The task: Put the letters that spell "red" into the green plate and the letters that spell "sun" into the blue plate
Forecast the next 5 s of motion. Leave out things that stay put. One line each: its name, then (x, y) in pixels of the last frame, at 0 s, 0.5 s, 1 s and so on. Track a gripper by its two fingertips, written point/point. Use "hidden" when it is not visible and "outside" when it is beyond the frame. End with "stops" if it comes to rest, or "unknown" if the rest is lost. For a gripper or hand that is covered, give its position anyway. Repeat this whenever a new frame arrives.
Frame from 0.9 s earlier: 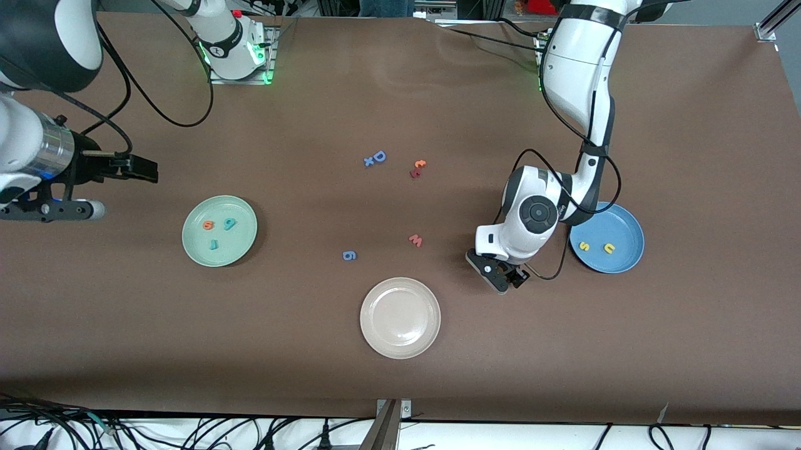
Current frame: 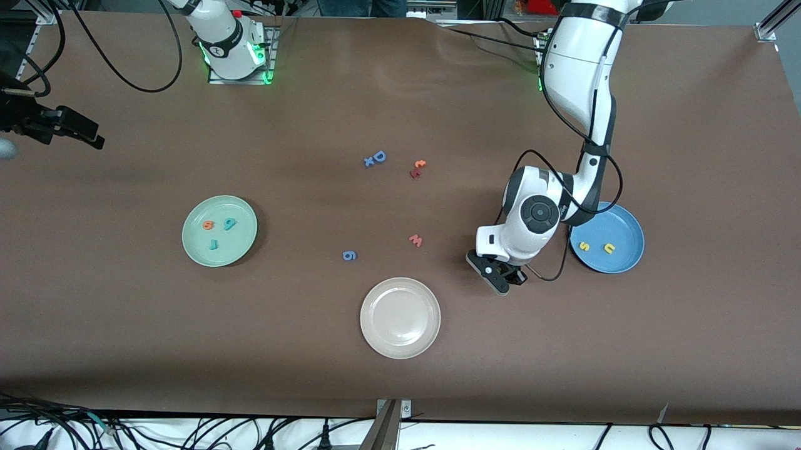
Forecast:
robot's left gripper: (494, 267)/(500, 274) (527, 276)/(534, 283) (589, 264)/(596, 272) (597, 248)/(605, 257) (598, 241)/(625, 267) (631, 215)/(670, 235) (609, 209)/(653, 218) (636, 210)/(685, 215) (662, 203)/(714, 198) (658, 180)/(710, 177) (656, 175)/(711, 179)

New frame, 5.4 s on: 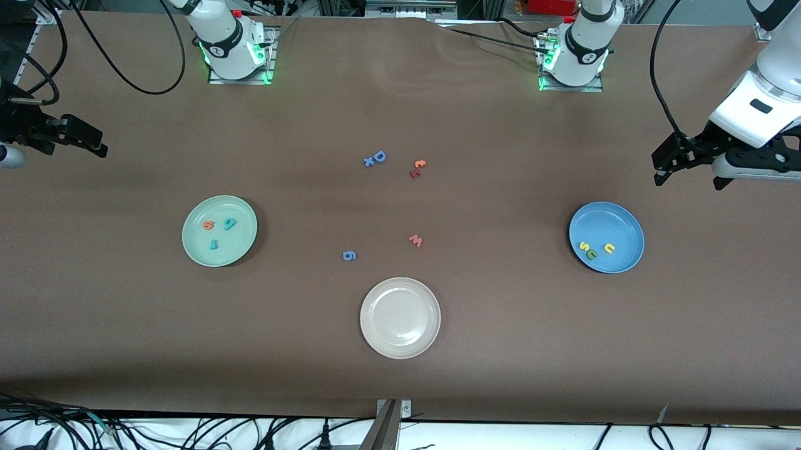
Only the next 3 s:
robot's left gripper: (658, 181)/(713, 185) (673, 184)/(727, 185) stops

